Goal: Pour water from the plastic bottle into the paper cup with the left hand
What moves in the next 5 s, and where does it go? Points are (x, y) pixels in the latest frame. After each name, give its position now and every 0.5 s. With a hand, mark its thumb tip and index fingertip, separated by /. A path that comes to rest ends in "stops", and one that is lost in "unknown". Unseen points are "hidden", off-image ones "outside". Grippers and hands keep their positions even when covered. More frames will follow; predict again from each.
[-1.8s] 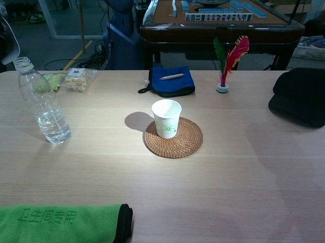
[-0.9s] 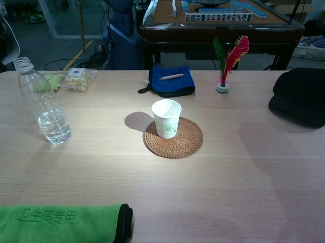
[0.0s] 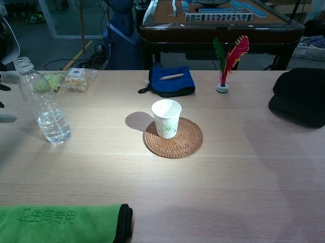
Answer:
clear plastic bottle: (43, 103) (45, 103) (48, 103) (52, 104) (53, 103) (54, 99) (59, 92) (74, 86) (90, 84) (102, 87) (106, 96)
left robot hand: (16, 119)/(23, 78) (39, 118)/(40, 83) (59, 118)/(56, 87) (67, 119)/(65, 92) (69, 116)/(65, 95) (73, 112)/(66, 90) (77, 108)/(70, 83) (88, 105)/(83, 79) (99, 104)/(98, 78) (105, 106)/(108, 81) (101, 115)/(111, 88)

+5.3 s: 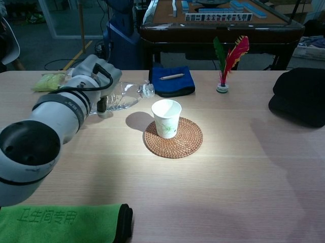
clear plastic bottle: (108, 97) (106, 99) (105, 100) (109, 96) (110, 95) (108, 93) (107, 93) (107, 94) (117, 101) (129, 95) (110, 80)
left robot hand: (104, 117)/(114, 90) (100, 119)/(113, 93) (99, 119)/(113, 93) (103, 114)/(117, 90) (104, 114)/(118, 89) (103, 112)/(117, 88) (102, 112)/(116, 88) (102, 113)/(116, 89) (112, 120)/(124, 95) (127, 115)/(134, 87) (123, 99)/(118, 75)

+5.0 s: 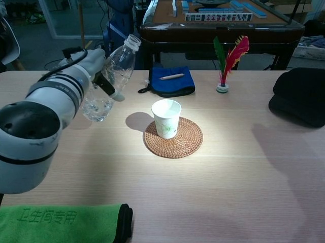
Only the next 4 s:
clear plastic bottle: (110, 80) (71, 63) (48, 78) (40, 91) (40, 98) (43, 99) stops
left robot hand: (123, 99)/(118, 75) (91, 80)/(78, 60) (70, 93)/(56, 71) (61, 104)/(50, 83) (57, 113)/(49, 89) (51, 119)/(45, 87) (41, 120)/(37, 84) outside outside

